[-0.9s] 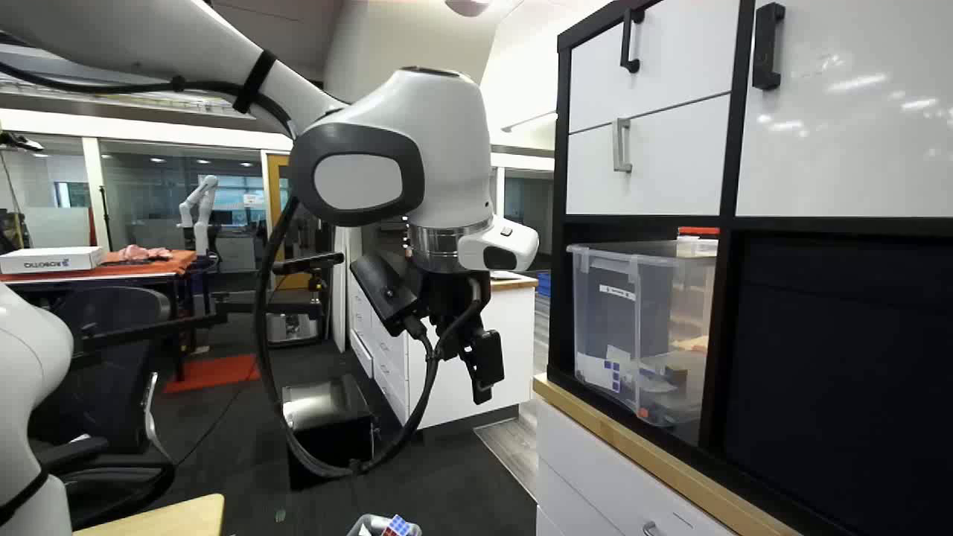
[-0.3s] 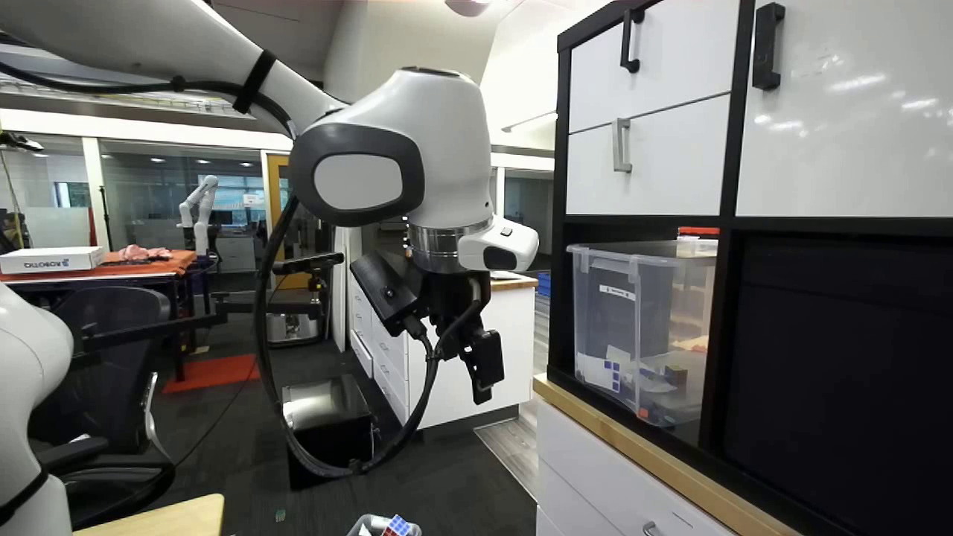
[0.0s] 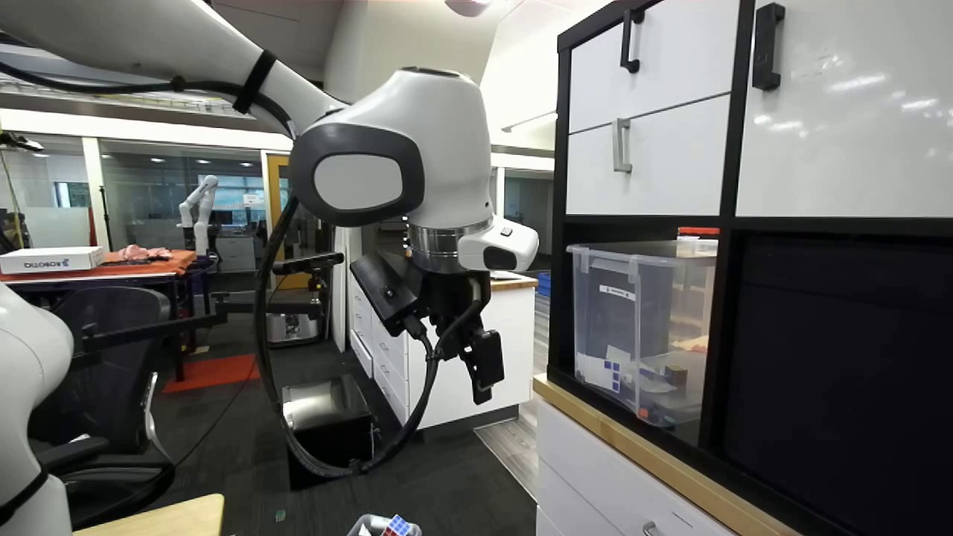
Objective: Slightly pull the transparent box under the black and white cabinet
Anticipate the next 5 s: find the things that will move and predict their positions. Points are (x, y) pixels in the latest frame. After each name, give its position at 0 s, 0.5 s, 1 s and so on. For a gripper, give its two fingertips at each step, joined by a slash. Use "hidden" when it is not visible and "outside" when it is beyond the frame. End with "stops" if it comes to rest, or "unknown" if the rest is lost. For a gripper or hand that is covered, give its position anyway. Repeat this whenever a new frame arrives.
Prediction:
gripper: (482, 399)/(451, 361) (480, 382)/(442, 354) (504, 332)/(453, 326) (519, 293)/(465, 298) (520, 291)/(466, 296) (519, 288)/(466, 295) (526, 259)/(475, 277) (541, 253)/(493, 277) (553, 243)/(510, 270) (563, 235)/(526, 265) (570, 238)/(536, 269)

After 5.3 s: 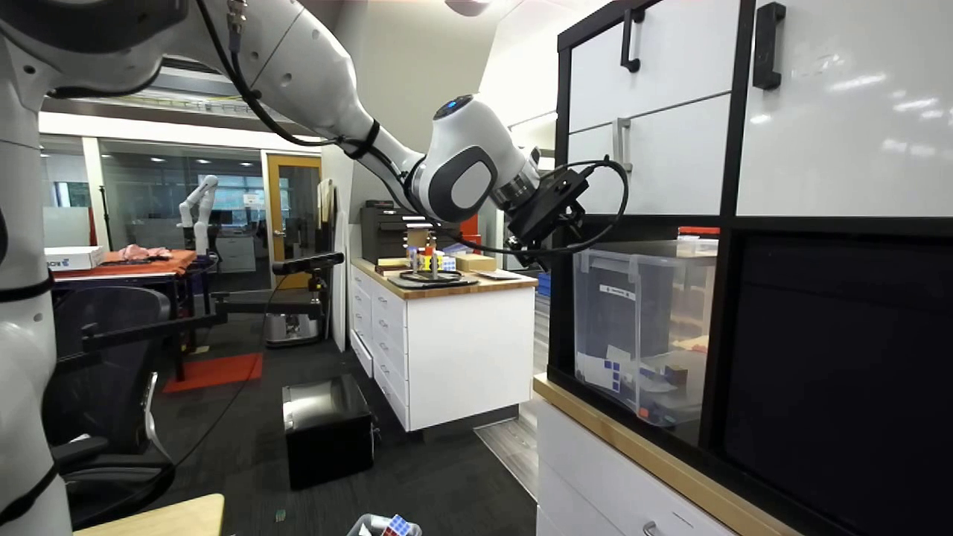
transparent plastic box: (652, 331) (652, 331) (652, 331) (650, 331) (647, 332) (634, 335) (624, 338) stops
gripper: (579, 238)/(547, 269) (594, 236)/(564, 267) (595, 247)/(573, 270) (596, 254)/(586, 264) (589, 255)/(580, 264) (564, 254)/(555, 263) (545, 257)/(534, 267) (544, 237)/(514, 264) (534, 246)/(485, 270) (538, 243)/(480, 255) (534, 257)/(479, 262)

